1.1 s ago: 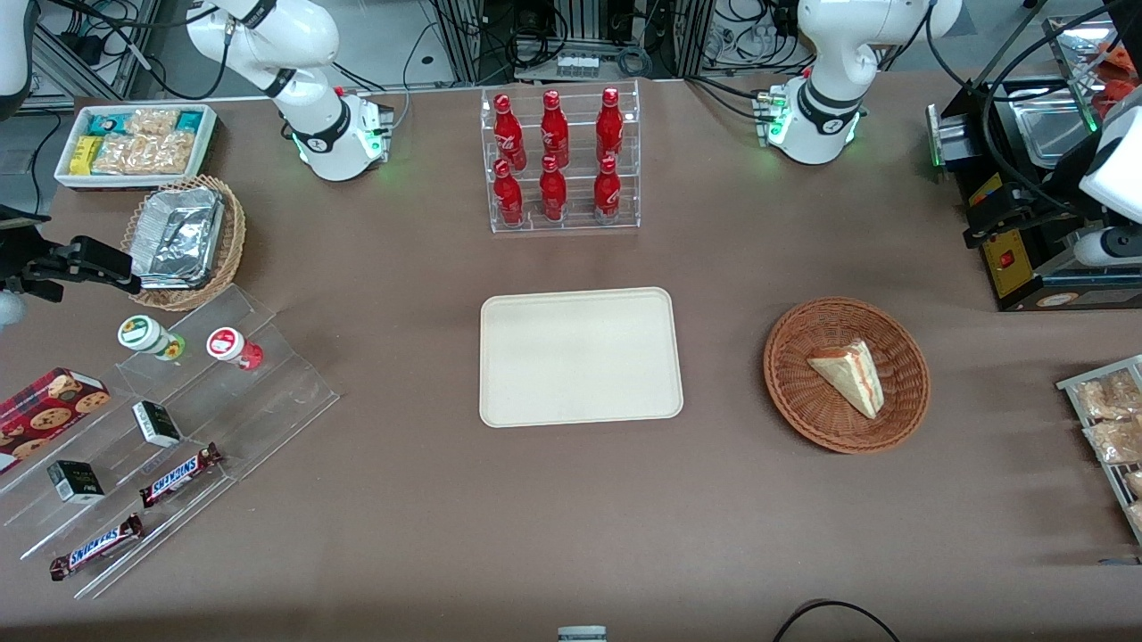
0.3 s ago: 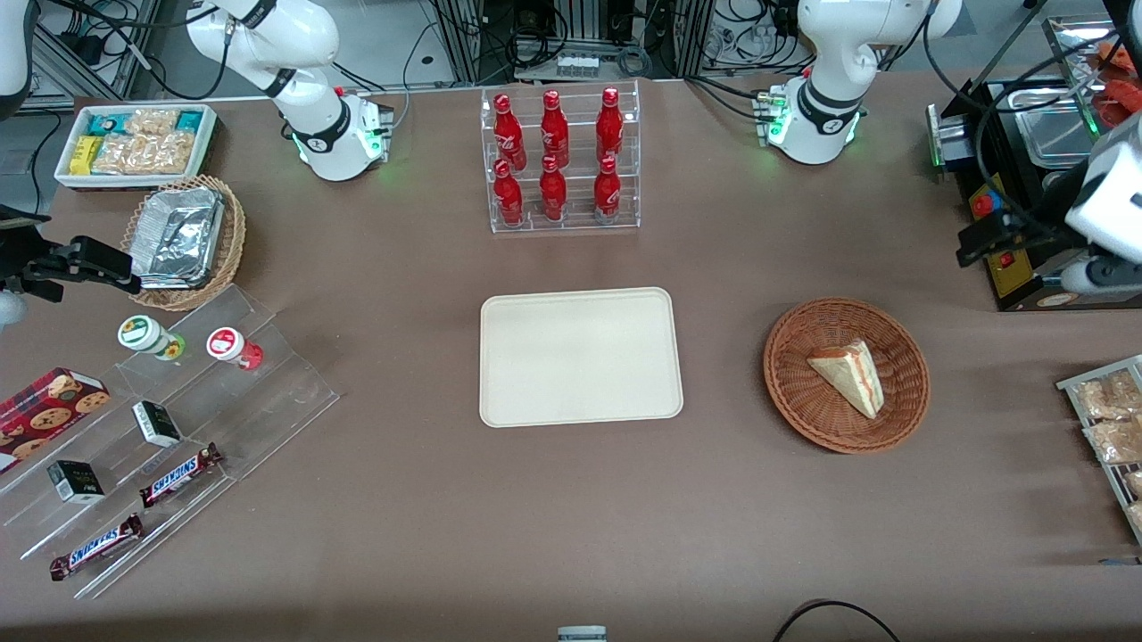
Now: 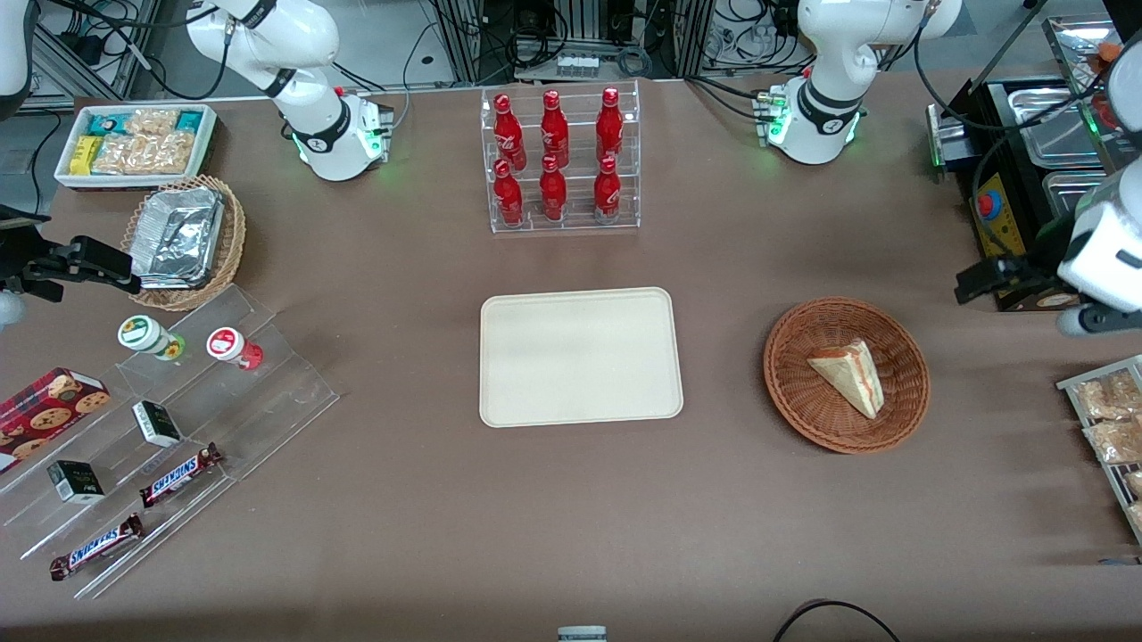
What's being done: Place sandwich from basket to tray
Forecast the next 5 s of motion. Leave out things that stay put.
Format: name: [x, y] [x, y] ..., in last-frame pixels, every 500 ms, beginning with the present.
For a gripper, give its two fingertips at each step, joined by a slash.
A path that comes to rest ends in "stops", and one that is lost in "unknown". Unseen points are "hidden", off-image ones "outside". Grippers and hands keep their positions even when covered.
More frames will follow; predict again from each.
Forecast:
triangular sandwich: [849, 376] [849, 376] [849, 376] [849, 376] [849, 376] [851, 377] [854, 379] [861, 369] [768, 367] [648, 370] [595, 360]
gripper: [961, 296]/[1029, 287] [926, 346]/[981, 329] [894, 386]/[937, 359] [855, 392]/[894, 364] [840, 377]/[879, 350] [839, 374]/[871, 352] [849, 368]/[859, 362] [869, 354]/[877, 350] [756, 337]/[765, 334] [628, 344]/[637, 341] [580, 333]/[588, 331]

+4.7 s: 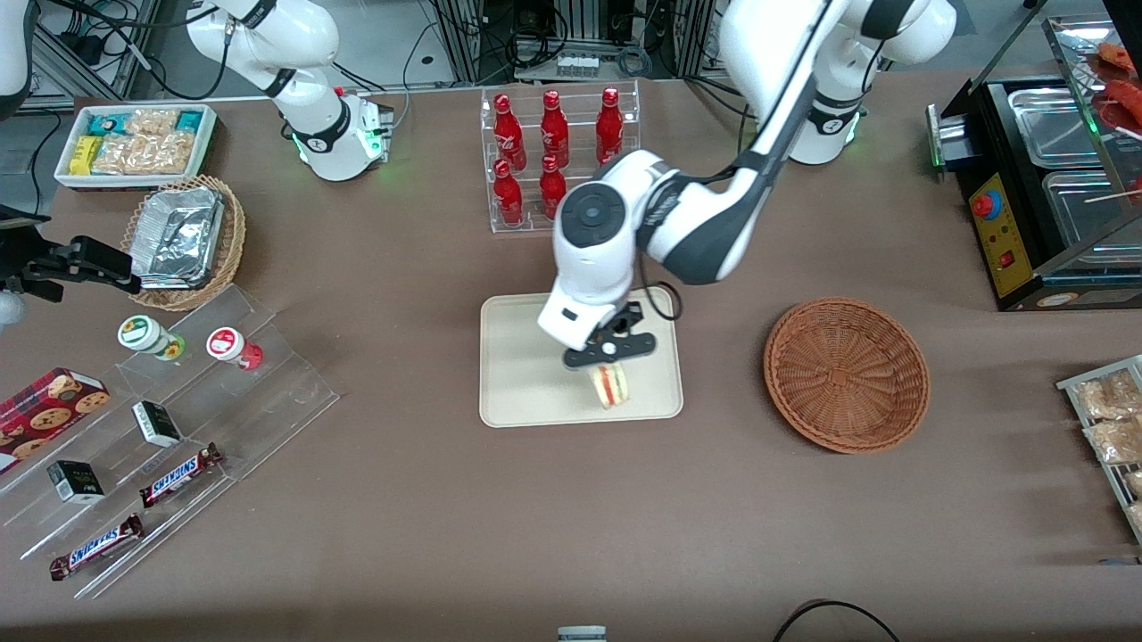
triangular sandwich: [607, 366] [585, 356] stops
gripper: [596, 343]/[604, 341] [578, 330]/[585, 329] [575, 332]/[583, 332] [576, 335]/[583, 335] [561, 336]/[584, 337] [553, 328]/[605, 328] [629, 315]/[693, 306] [781, 311]/[850, 296] [896, 294]/[967, 283] [938, 272]/[1010, 265] [975, 268]/[1049, 264]

